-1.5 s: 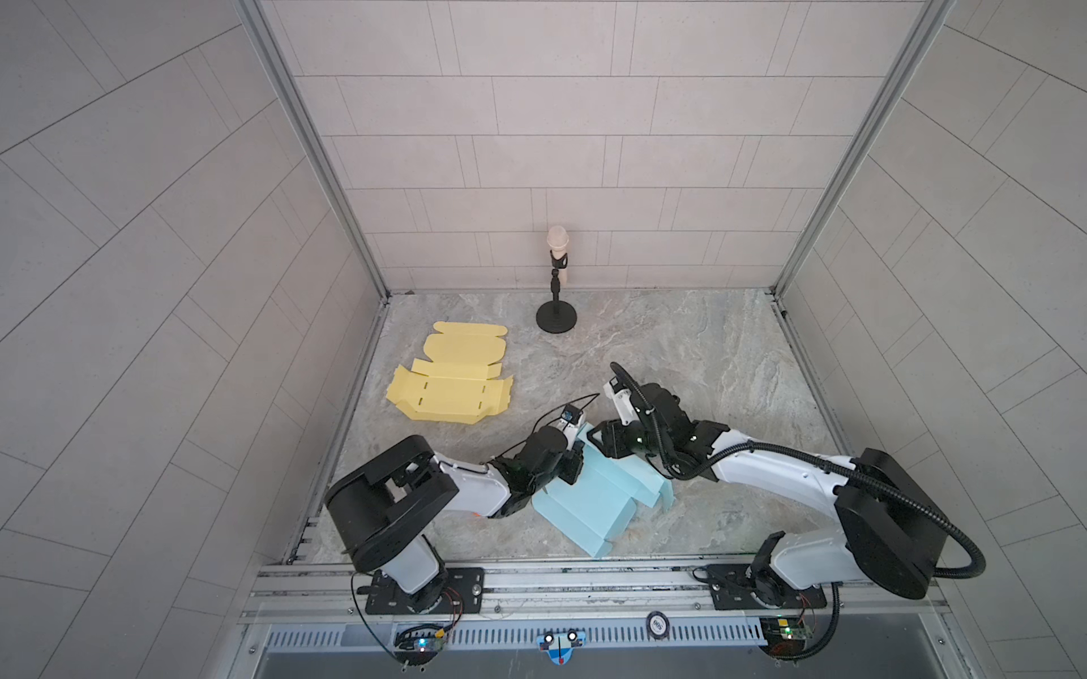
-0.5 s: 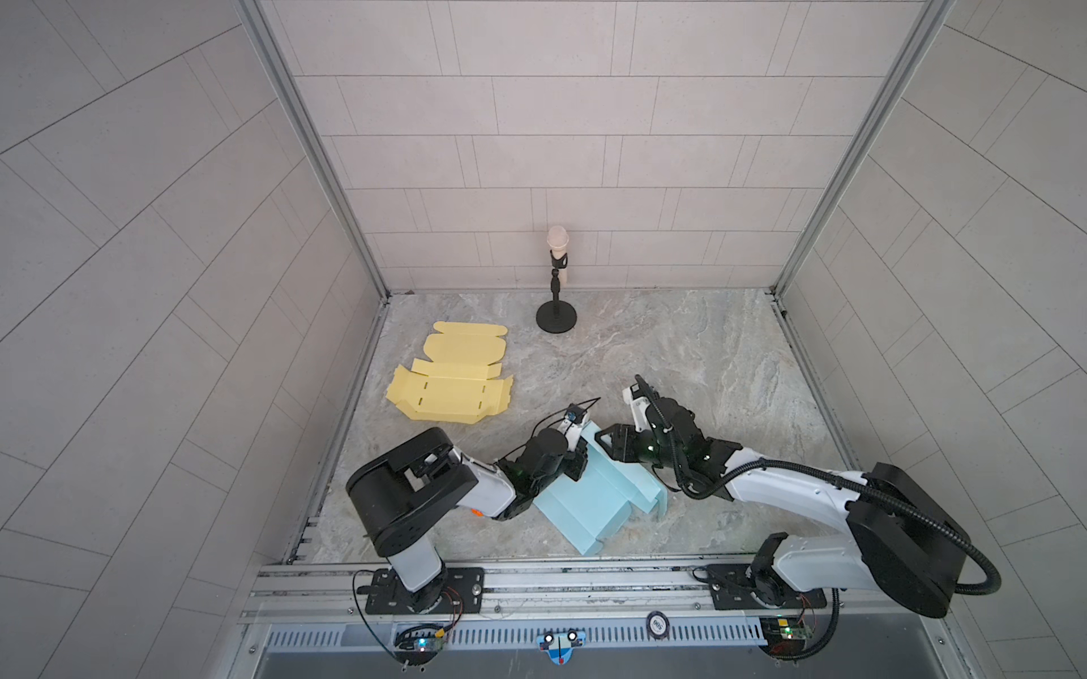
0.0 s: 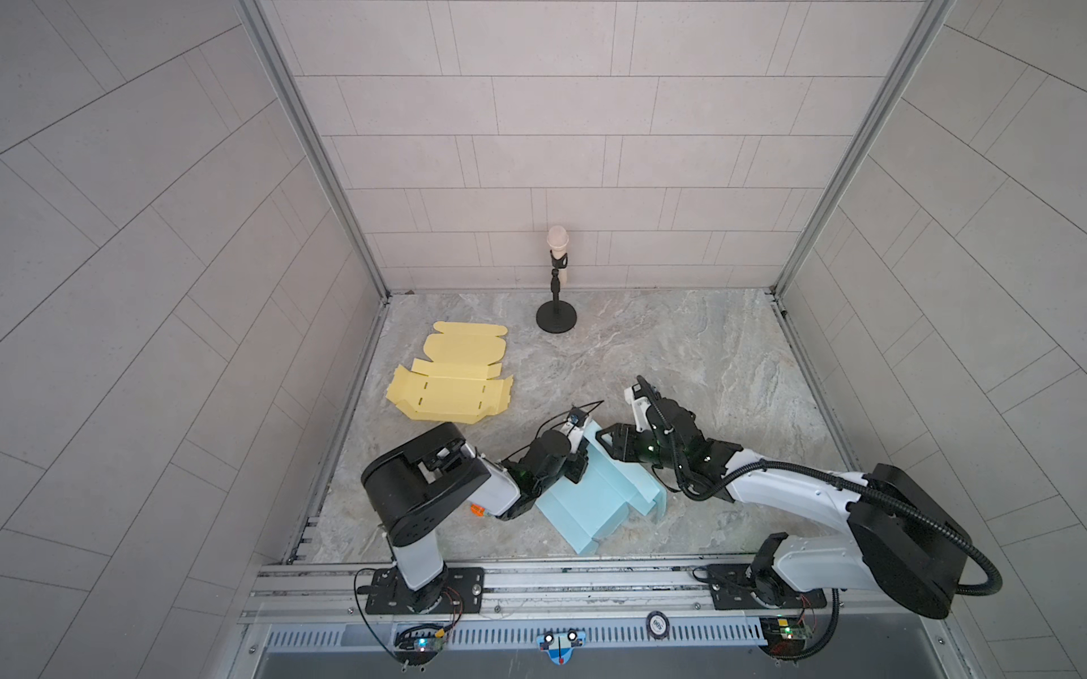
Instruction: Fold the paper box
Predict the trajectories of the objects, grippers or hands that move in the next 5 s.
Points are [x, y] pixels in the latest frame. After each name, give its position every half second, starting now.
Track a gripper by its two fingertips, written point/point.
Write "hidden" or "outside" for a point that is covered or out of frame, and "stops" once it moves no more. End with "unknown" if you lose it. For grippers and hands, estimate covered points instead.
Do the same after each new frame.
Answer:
right gripper: [596, 435]/[598, 441] [598, 436]/[601, 443] [601, 438]/[604, 444] [633, 417]/[636, 426] [628, 421]/[632, 428] [613, 430]/[616, 437] [608, 435]/[611, 442] [604, 440]/[607, 446] [599, 441]/[602, 448] [606, 441]/[609, 448] [608, 441]/[611, 448]

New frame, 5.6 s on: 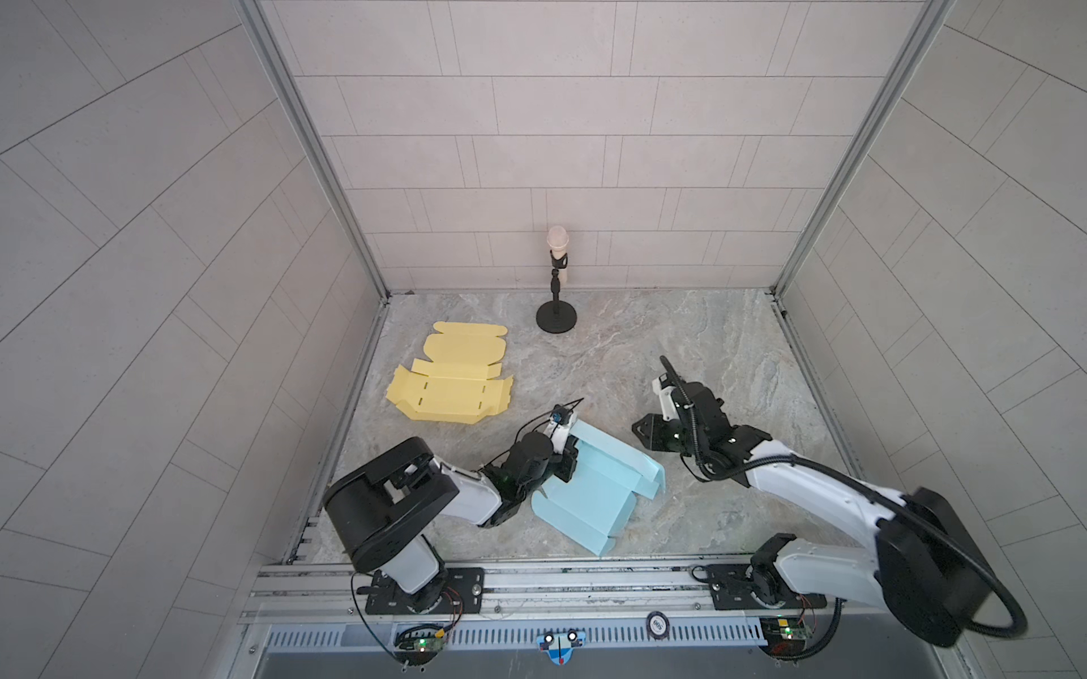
light blue paper box: [598, 482] [596, 466] [594, 464] [596, 462] [592, 451] [588, 442] [585, 437] [586, 436] [586, 440] [584, 448] [580, 459]
left gripper: [576, 446]/[581, 452] [570, 436]/[575, 441] [567, 434]/[572, 439] [567, 433]/[572, 438] [559, 421]/[561, 427] [552, 407]/[553, 412] [550, 398]/[550, 403] [553, 398]/[553, 403] [554, 400]/[553, 405] [554, 406]/[552, 411] [554, 414]/[552, 419]
right gripper: [632, 424]/[635, 433] [644, 422]/[650, 438] [642, 426]/[648, 444] [634, 429]/[639, 450] [655, 427]/[645, 441] [661, 424]/[645, 435] [654, 416]/[638, 429] [645, 409]/[626, 424] [645, 412]/[628, 427] [647, 418]/[632, 432] [646, 422]/[632, 436]

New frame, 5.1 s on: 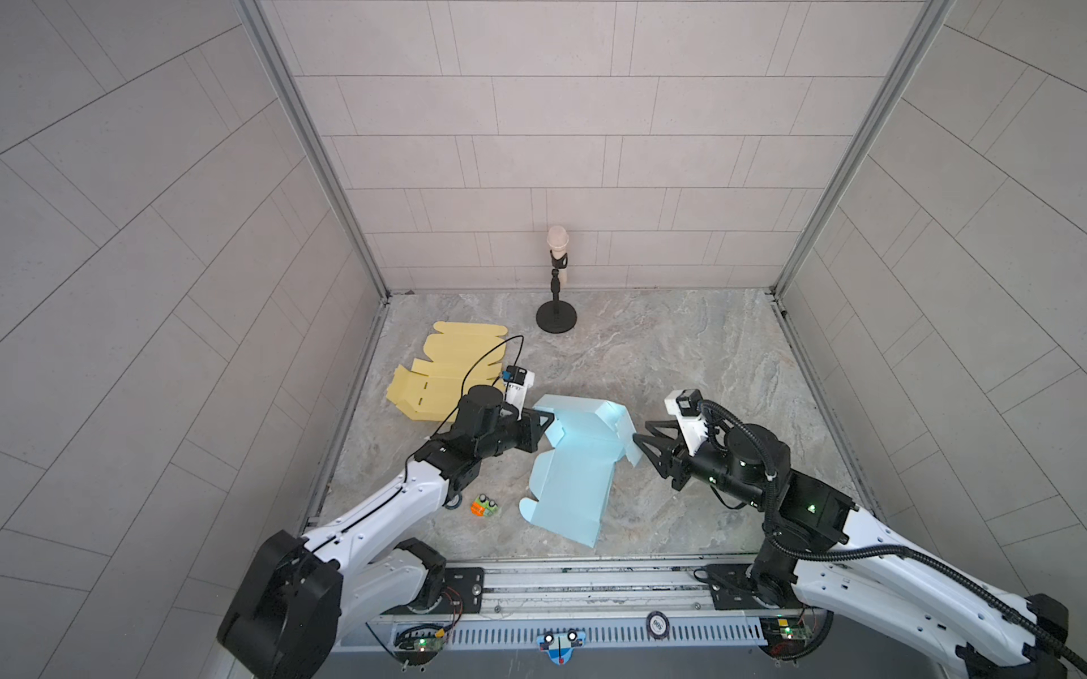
right gripper: [645, 423]/[632, 436] [623, 426]/[615, 438] [606, 424]/[598, 435] [598, 424]/[593, 434] [589, 425]/[588, 433] [579, 427]/[577, 436] [579, 426]/[577, 435] [579, 426]/[577, 435] [577, 426]/[576, 435] [584, 433]/[581, 441] [611, 458]/[605, 467]

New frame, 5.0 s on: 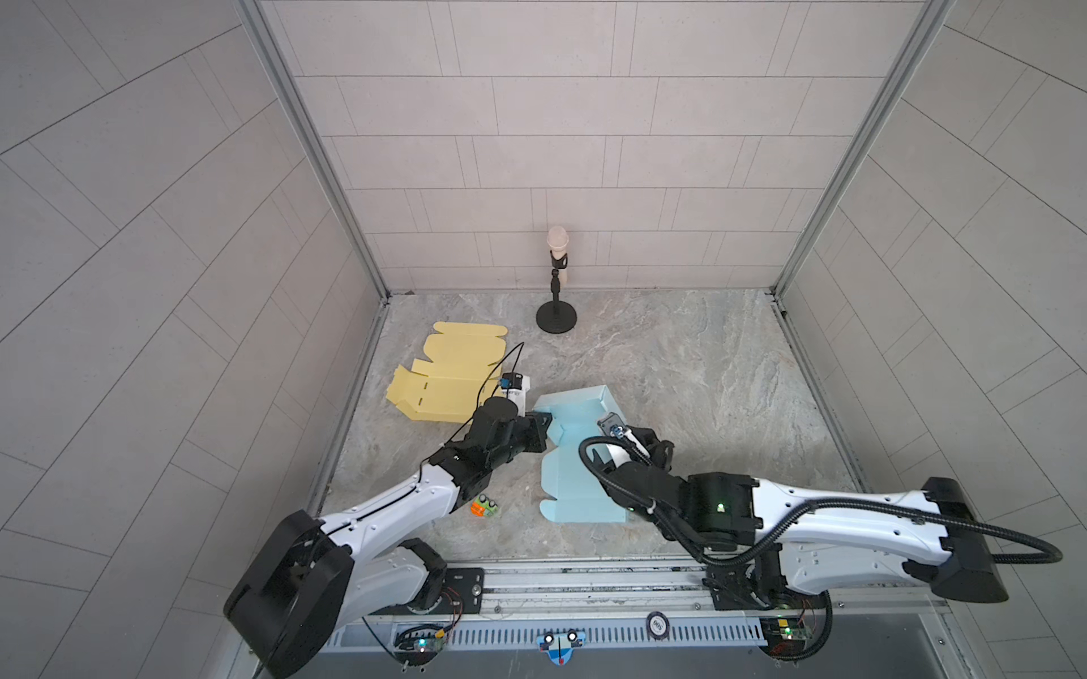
light blue paper box: [583, 453] [585, 469] [587, 481] [574, 480] [567, 474] [566, 477] [566, 477] [566, 479] [566, 479] [567, 478] [575, 470]
left gripper: [552, 416]/[550, 421] [561, 426]/[560, 431] [570, 433]/[568, 438] [571, 434]/[569, 439] [571, 432]/[570, 437] [569, 436]/[569, 441] [565, 442]/[564, 453] [554, 451]/[549, 480] [545, 450]/[541, 480] stops
right gripper: [611, 458]/[605, 467] [615, 428]/[613, 439] [610, 408]/[612, 419] [589, 416]/[595, 428] [589, 419]/[596, 429] [599, 419]/[607, 435] [589, 423]/[604, 449] [569, 446]/[586, 474] [570, 446]/[589, 474] [575, 441]/[593, 470] [589, 437]/[605, 463]

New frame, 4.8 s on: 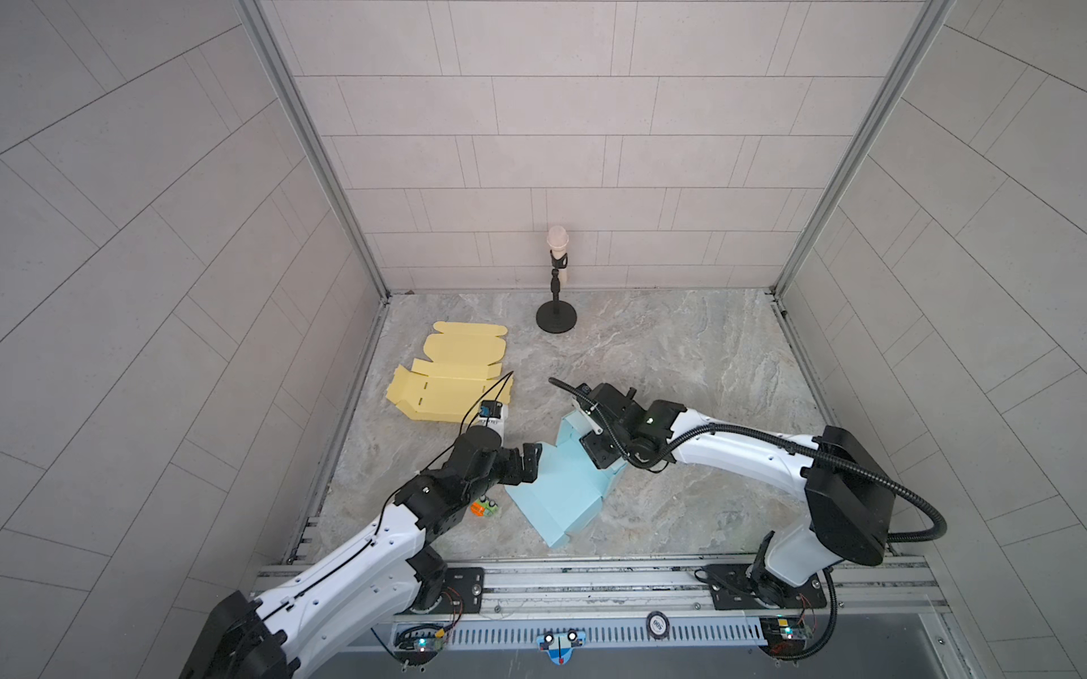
light blue paper box: [569, 475] [585, 462] [595, 451] [601, 442] [603, 437] [604, 438] [607, 437] [603, 434] [595, 434] [585, 444] [581, 451]
left gripper: [542, 445]/[537, 477] [544, 447]/[539, 479] [551, 447]/[547, 472] [560, 444]/[558, 459] [568, 444]/[566, 453] [569, 442]/[567, 451] [569, 437]/[567, 444] [567, 424]/[565, 433] stops
right gripper: [579, 440]/[598, 467] [603, 434]/[616, 457] [620, 430]/[629, 450] [631, 428]/[638, 445] [635, 428]/[642, 443] [635, 426]/[642, 442] [635, 432]/[643, 447] [637, 433]/[650, 455] [633, 432]/[652, 461] [610, 423]/[631, 452] [605, 406]/[608, 429]

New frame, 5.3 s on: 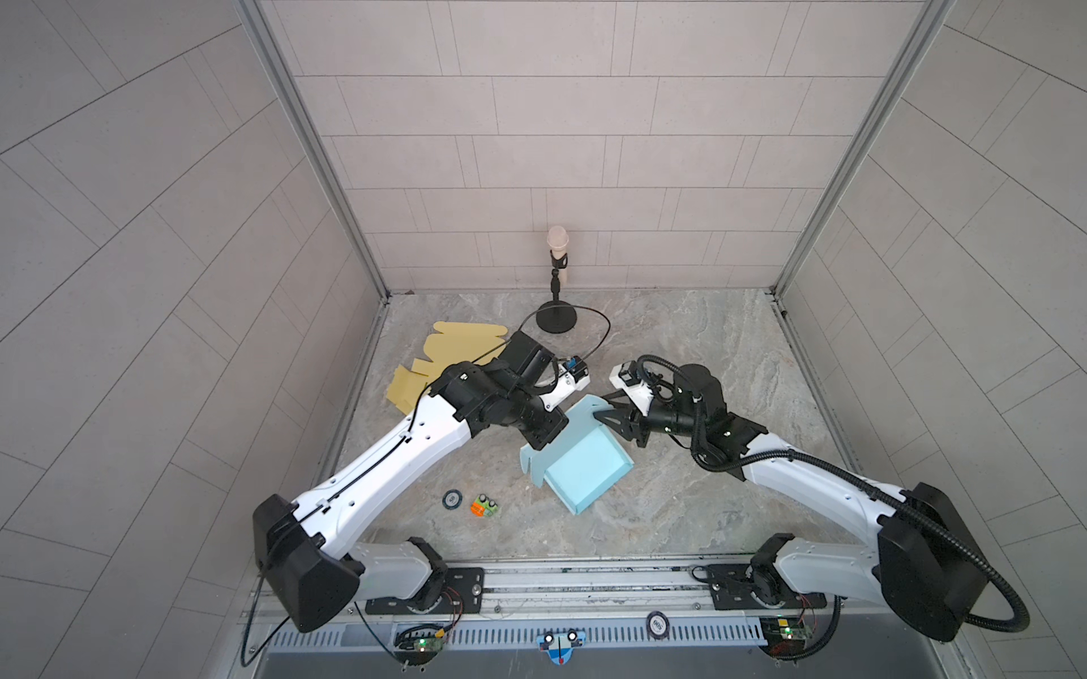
light blue paper box: [579, 455] [579, 448] [579, 442] [581, 437] stops
left gripper: [567, 421]/[560, 431] [562, 419]/[556, 429] [557, 417]/[551, 427] [554, 415]/[550, 425] [555, 414]/[552, 423] [550, 413]/[548, 421] stops
right gripper: [601, 396]/[594, 416] [608, 399]/[601, 416] [616, 402]/[608, 416] [621, 403]/[613, 414] [623, 401]/[618, 411] stops

